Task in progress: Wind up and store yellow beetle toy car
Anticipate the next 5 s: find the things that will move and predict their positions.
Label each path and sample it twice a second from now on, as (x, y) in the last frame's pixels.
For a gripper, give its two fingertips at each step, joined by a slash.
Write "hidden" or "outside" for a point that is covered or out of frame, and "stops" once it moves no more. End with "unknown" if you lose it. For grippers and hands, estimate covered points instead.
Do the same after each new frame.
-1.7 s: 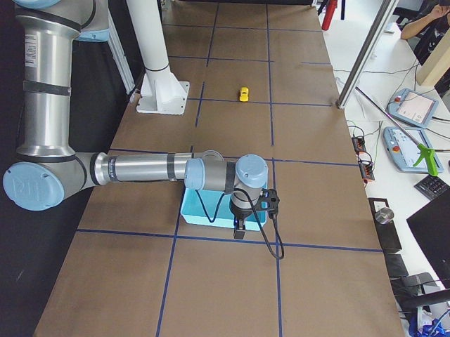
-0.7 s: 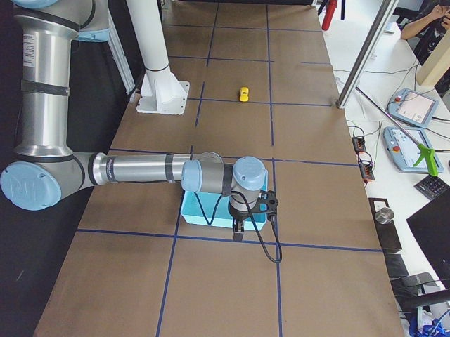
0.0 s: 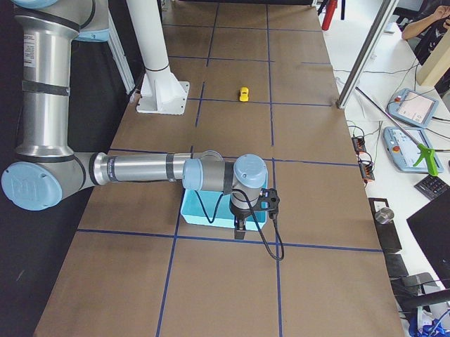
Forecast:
robot's left gripper: outside outside/(253, 1) (267, 3)/(263, 8) (272, 18)/(262, 22) (259, 48)/(245, 49) (252, 63)/(237, 63) (248, 73)/(233, 73) (251, 82)/(236, 81) (254, 88)/(239, 87) (256, 92)/(241, 91) (253, 95)/(238, 93)

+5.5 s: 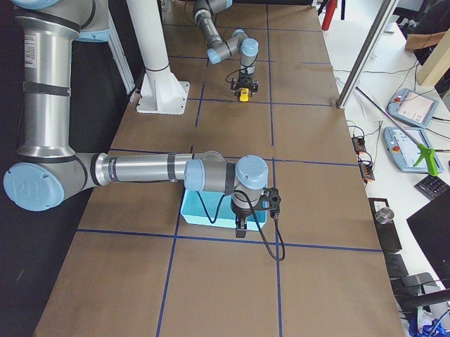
yellow beetle toy car: (244, 94) (245, 93) (245, 91) (246, 91) (246, 91) (246, 90) (246, 86) (244, 79) (245, 86) (246, 93) (246, 113)
robot's left gripper: (250, 96)/(235, 95) (247, 97)/(238, 96) (249, 95)/(241, 95) (249, 95)/(241, 94) (250, 95)/(242, 95) (250, 95)/(242, 95) (248, 89)/(240, 89) (248, 82)/(240, 82) (250, 74)/(242, 74) (253, 68)/(240, 67) (252, 64)/(239, 64)

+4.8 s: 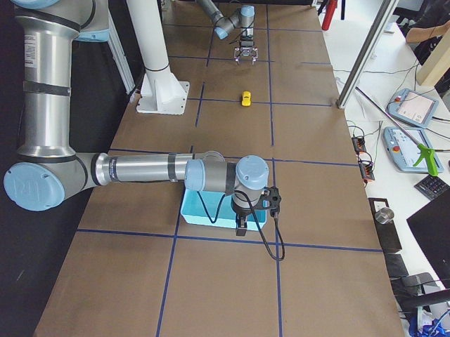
yellow beetle toy car: (246, 98) (245, 143) hidden hidden hidden (245, 167) stops
robot's left gripper: (252, 65)/(239, 65) (256, 56)/(243, 56) (258, 43)/(246, 43) (256, 32)/(245, 33) (258, 17)/(248, 20) (256, 4)/(250, 9) outside outside outside outside outside
robot's right gripper: (239, 206)/(239, 230) (239, 206)/(239, 231) (237, 209)/(237, 233) (238, 209)/(237, 233) (243, 203)/(244, 227) (253, 173)/(263, 191) (240, 148)/(255, 159) (230, 147)/(247, 153) (227, 153)/(245, 157) (229, 157)/(247, 160) (233, 160)/(251, 161)

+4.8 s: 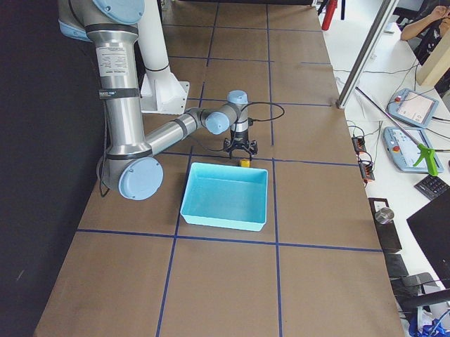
yellow beetle toy car: (245, 167) (245, 167) (245, 167) (242, 163) (240, 159) (237, 162) (235, 180) (232, 198) stops
robot's right gripper: (232, 159)/(250, 160) (233, 162)/(251, 163) (233, 167)/(250, 168) (237, 166)/(247, 167) (237, 152)/(247, 152) (231, 163)/(241, 163) (227, 189)/(238, 189) (227, 203)/(238, 203) (226, 201)/(237, 202) stops

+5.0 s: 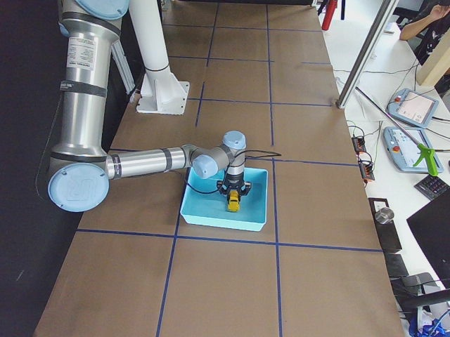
robot's right gripper: (228, 200)/(239, 200) (224, 195)/(243, 195) (224, 187)/(246, 190) (220, 202)/(241, 214) (213, 213)/(223, 236) (223, 212)/(218, 237) (223, 216)/(216, 241) (221, 223)/(213, 247) (224, 222)/(216, 247) (228, 223)/(223, 248) (229, 224)/(224, 249)

